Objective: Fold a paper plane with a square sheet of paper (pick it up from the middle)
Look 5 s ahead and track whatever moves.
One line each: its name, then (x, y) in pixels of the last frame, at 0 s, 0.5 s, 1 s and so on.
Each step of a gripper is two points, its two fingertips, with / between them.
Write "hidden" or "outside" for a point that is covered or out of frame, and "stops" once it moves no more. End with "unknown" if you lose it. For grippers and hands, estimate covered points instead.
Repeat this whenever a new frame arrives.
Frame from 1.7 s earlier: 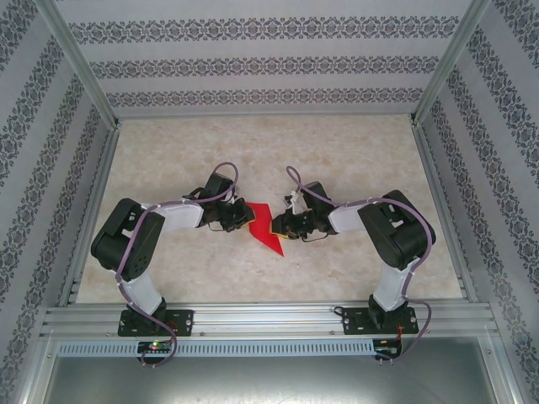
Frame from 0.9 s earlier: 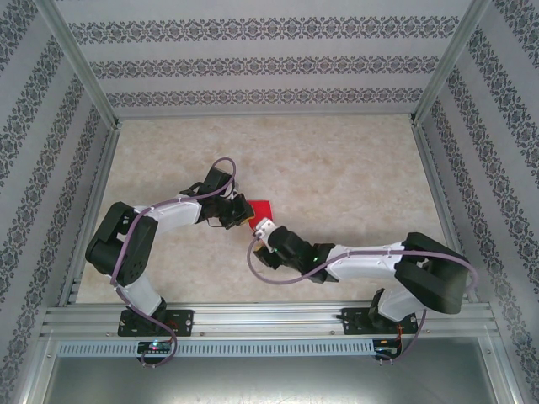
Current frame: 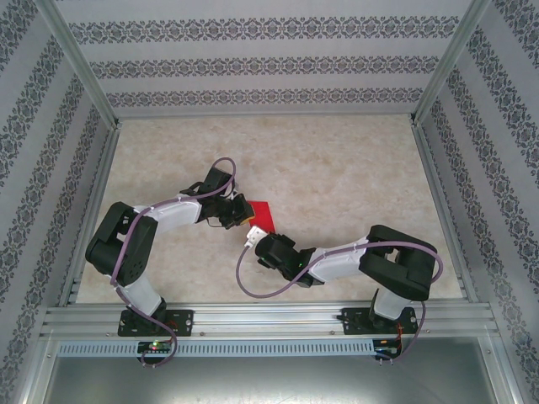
robot's left gripper: (252, 217)/(254, 216) (252, 217)/(254, 216) (235, 213)/(243, 207) (216, 211)/(225, 202) (220, 214)/(229, 206) (230, 215)/(238, 208) (260, 216)/(268, 211) stops
robot's right gripper: (264, 241)/(267, 237) (266, 237)/(266, 237) (262, 240)/(262, 240) (266, 238)/(266, 238) (267, 235)/(267, 235) (271, 233)/(271, 233) (273, 234)/(273, 234) (272, 234)/(274, 235) (268, 239)/(277, 236) stops

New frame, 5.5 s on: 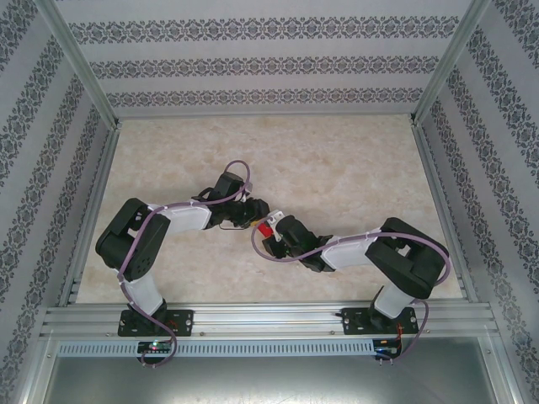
robot's left gripper: (262, 219)/(270, 214) (263, 218)/(270, 213) (252, 205)/(263, 200) (246, 213)/(257, 208) (244, 221)/(256, 215) (243, 226)/(255, 219) (243, 224)/(256, 217) (239, 220)/(251, 213) (252, 223)/(261, 217) (265, 219)/(274, 214) (270, 218)/(279, 212)
robot's right gripper: (266, 240)/(271, 237) (269, 239)/(269, 239) (267, 235)/(267, 235) (265, 241)/(265, 241) (262, 246)/(264, 245) (261, 245)/(266, 244) (265, 243)/(265, 243) (276, 236)/(276, 236) stops

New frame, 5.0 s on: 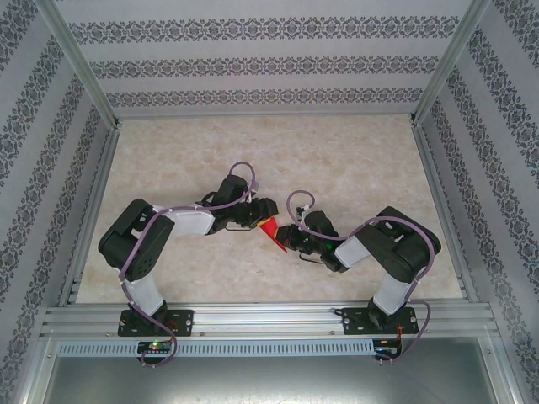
robot's right gripper: (275, 234)/(275, 234) (274, 233)/(275, 234) (278, 237)/(281, 239) (280, 240)/(283, 241) (282, 244)/(283, 244) (284, 246)/(286, 247) (285, 248)/(286, 248) (287, 249)/(288, 250) (293, 243)/(295, 243) (274, 238)/(275, 238) (275, 243)/(276, 243)

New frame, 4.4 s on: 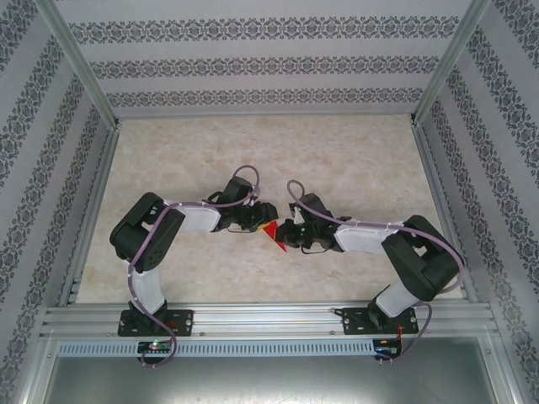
robot's right gripper: (275, 238)/(276, 238) (275, 243)/(276, 243) (281, 250)/(283, 250) (283, 250)/(285, 250) (281, 252)/(281, 253) (279, 243)/(280, 244) (271, 239)/(273, 240) (272, 241)/(273, 242) (278, 247)/(279, 248) (281, 248)/(283, 249) (280, 242)/(282, 243)

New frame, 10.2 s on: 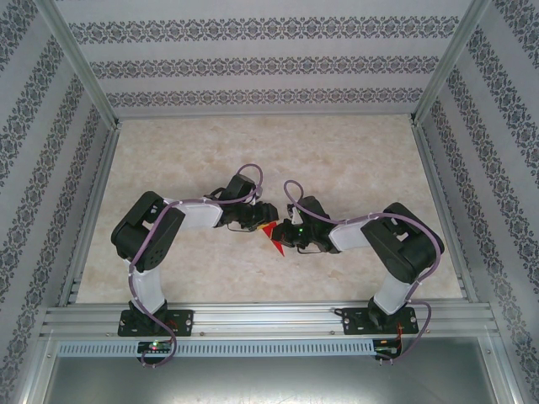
robot's left gripper: (268, 224)/(278, 219) (267, 221)/(278, 218) (267, 214)/(277, 212) (259, 215)/(270, 211) (265, 214)/(275, 210) (259, 213)/(268, 209) (248, 206)/(257, 201) (237, 201)/(247, 196) (257, 202)/(267, 198) (257, 208)/(267, 204) (240, 201)/(249, 196)

